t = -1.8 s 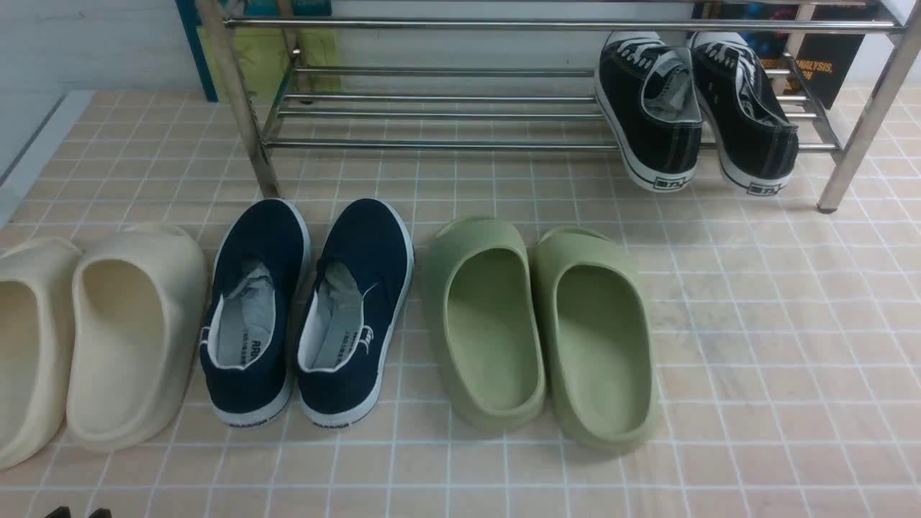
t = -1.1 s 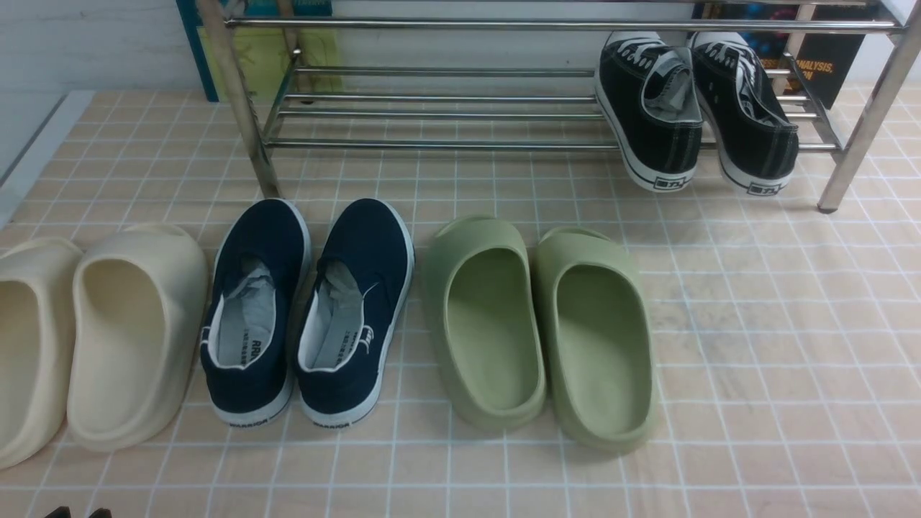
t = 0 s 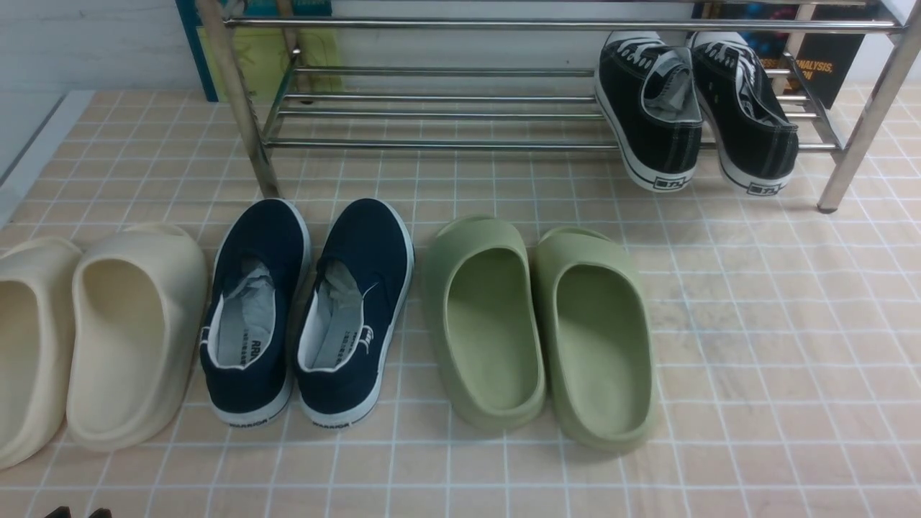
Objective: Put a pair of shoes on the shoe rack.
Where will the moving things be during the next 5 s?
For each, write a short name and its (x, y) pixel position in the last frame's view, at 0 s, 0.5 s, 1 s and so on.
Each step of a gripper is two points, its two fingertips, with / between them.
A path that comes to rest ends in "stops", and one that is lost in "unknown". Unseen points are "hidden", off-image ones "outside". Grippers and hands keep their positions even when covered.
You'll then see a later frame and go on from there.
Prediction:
navy slip-on shoe: (255, 312) (255, 312) (255, 312) (255, 312) (255, 312) (251, 314) (260, 282) (298, 197) (345, 145) (345, 91) (352, 110)
robot's left gripper: outside outside/(15, 408) outside outside (204, 246)/(213, 246) (225, 305)/(273, 309) (222, 279)/(226, 279) (296, 191)/(300, 191) (348, 138)/(352, 137) (360, 95)/(367, 94) (337, 64)/(376, 59)

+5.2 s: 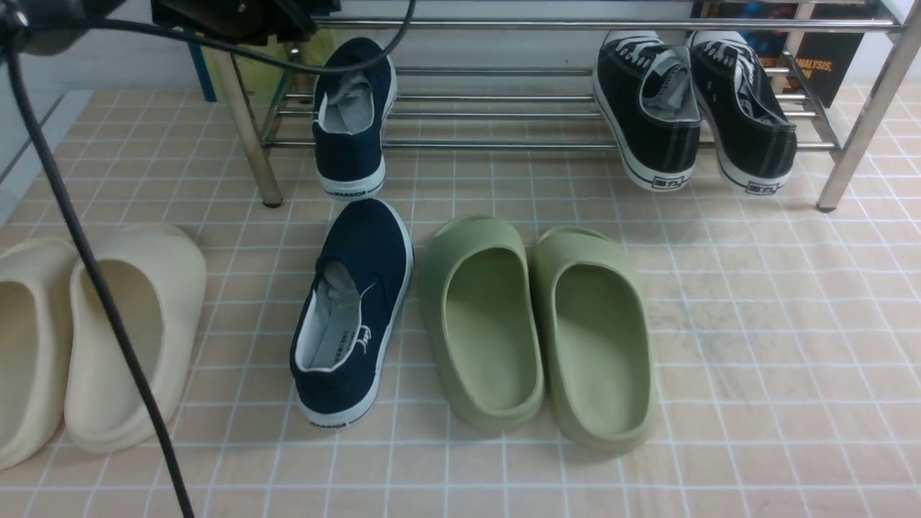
navy slip-on shoe: (354, 118) (354, 118) (355, 79) (354, 88) stops
navy slip-on shoe: (354, 312) (354, 312) (354, 312) (354, 312) (353, 312) (352, 312) (364, 266) (416, 157) (446, 115) stops
robot's left gripper: (316, 25)/(354, 21) (387, 165)/(387, 165) (381, 99)/(381, 99) (301, 44)/(303, 45) (312, 225)/(316, 226) (324, 298)/(364, 304) (339, 254)/(344, 255) (448, 131)/(452, 130) (468, 84)/(478, 82) (426, 36)/(461, 32) (464, 167)/(465, 167)

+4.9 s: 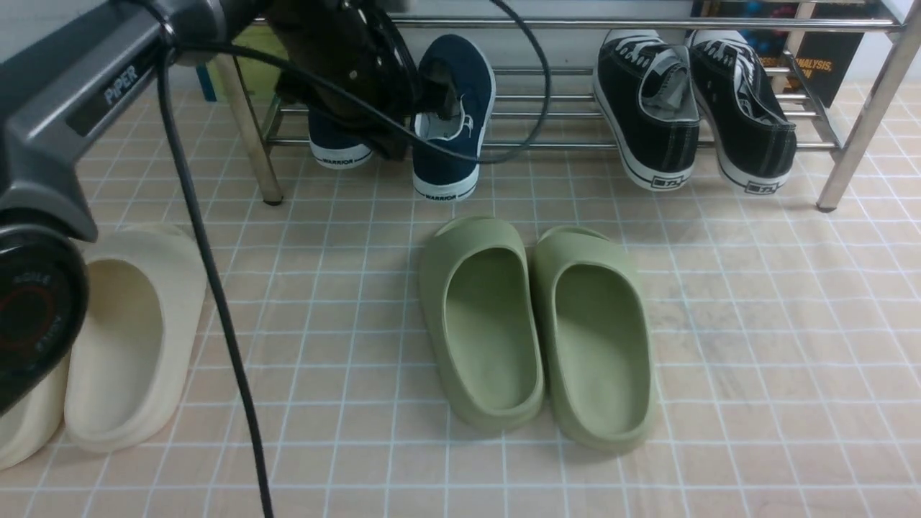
navy slip-on shoe: (452, 117) (452, 104) (455, 91) (458, 86) (451, 89) (444, 92) stops
robot's left gripper: (446, 148)/(451, 148) (492, 183)/(492, 183) (500, 155)/(500, 155) (568, 112)/(568, 112) (482, 103)/(483, 103) outside (297, 23)/(301, 23) outside (27, 375)/(32, 376) (49, 488)/(56, 489) outside

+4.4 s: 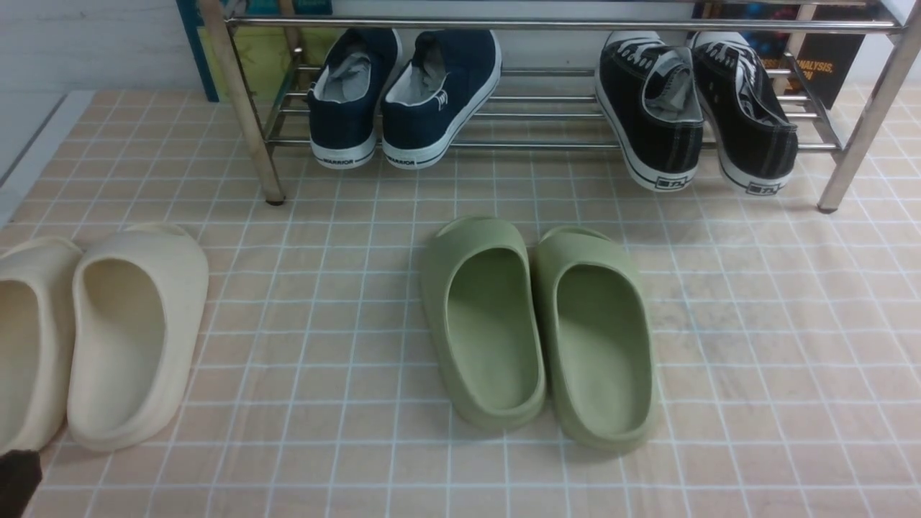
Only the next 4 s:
robot's left gripper: (37, 460)/(44, 461) outside outside (63, 504)/(73, 505) outside stops

